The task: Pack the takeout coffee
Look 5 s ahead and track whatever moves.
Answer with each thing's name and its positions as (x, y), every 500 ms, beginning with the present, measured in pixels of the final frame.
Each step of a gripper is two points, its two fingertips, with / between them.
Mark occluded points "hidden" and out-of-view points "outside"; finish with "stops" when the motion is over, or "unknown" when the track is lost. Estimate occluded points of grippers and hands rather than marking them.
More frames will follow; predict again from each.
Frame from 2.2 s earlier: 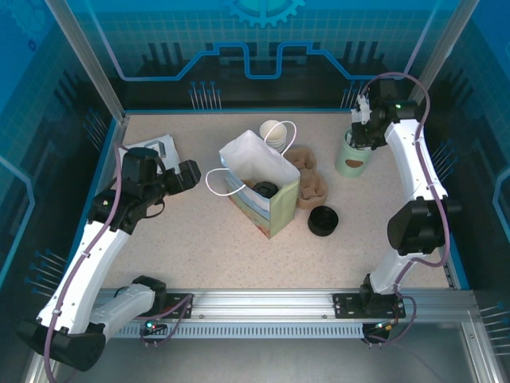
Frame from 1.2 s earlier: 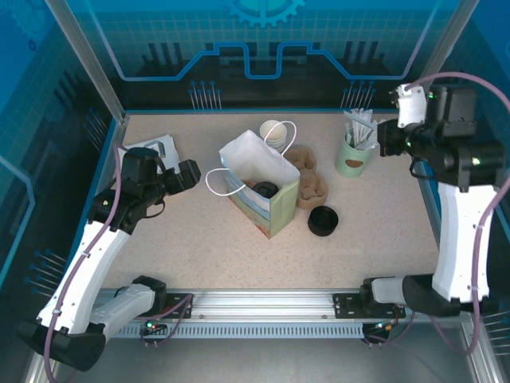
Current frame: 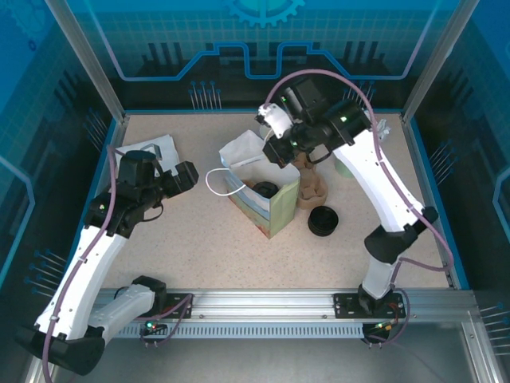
white wrapped straw: (250, 160) (254, 182) stops
white paper napkin: (148, 164) (148, 164) (148, 164) (148, 164) (148, 164) (148, 164) (148, 164) (148, 164) (148, 164) (152, 159) (160, 129)
robot's left gripper: (163, 183)/(191, 171) (163, 184)/(191, 172) (154, 183)/(181, 168) (156, 173)/(178, 164) (163, 158)/(177, 154) (164, 157)/(175, 155) (166, 160)/(175, 158) (168, 159)/(174, 158) (170, 157)/(172, 156) (167, 150)/(167, 150) (159, 112)/(160, 112)
robot's right gripper: (268, 155)/(268, 154) (248, 155)/(254, 149) (275, 138)/(292, 125) (311, 165)/(341, 148) (317, 183)/(347, 167) (320, 182)/(350, 167) (321, 182)/(351, 167) (319, 182)/(350, 168) (318, 182)/(348, 168) (319, 182)/(349, 168) (312, 180)/(339, 164)

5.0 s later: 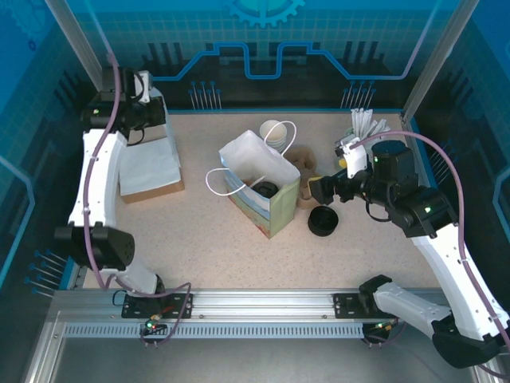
white paper napkin: (160, 129) (200, 130) (226, 133) (232, 140) (237, 146) (241, 145) (244, 144) (248, 153) (253, 162) (256, 165) (255, 168)
robot's left gripper: (159, 112)/(160, 112) (185, 85)/(186, 85) (218, 107)/(218, 107) (231, 116)/(231, 116) (231, 115)/(231, 115) (211, 109)/(218, 126) (178, 160)/(194, 171) (176, 172)/(193, 180) (176, 172)/(194, 179) (178, 170)/(196, 177) (180, 166)/(198, 173)
robot's right gripper: (312, 180)/(339, 164) (292, 166)/(310, 130) (268, 149)/(277, 105) (238, 157)/(240, 117) (229, 143)/(230, 134) (241, 135)/(241, 134) (243, 136)/(243, 136) (245, 146)/(246, 145) (255, 159)/(255, 159) (259, 170)/(261, 166) (261, 165)/(266, 152)

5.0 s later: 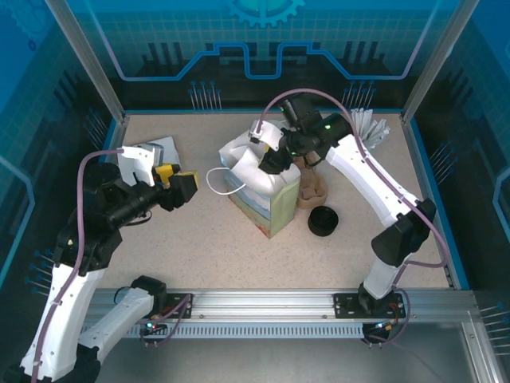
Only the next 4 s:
robot's left gripper: (180, 166)/(198, 173) (180, 167)/(198, 173) (181, 167)/(198, 173) (177, 168)/(196, 171) (157, 175)/(184, 171) (155, 190)/(185, 182) (159, 197)/(188, 194) (157, 195)/(185, 192) (170, 186)/(196, 188)
robot's right gripper: (261, 165)/(266, 152) (254, 170)/(257, 161) (250, 179)/(253, 171) (256, 169)/(262, 159) (318, 166)/(336, 153) (348, 194)/(379, 193) (344, 192)/(371, 194) (334, 184)/(361, 183) (333, 180)/(360, 178)

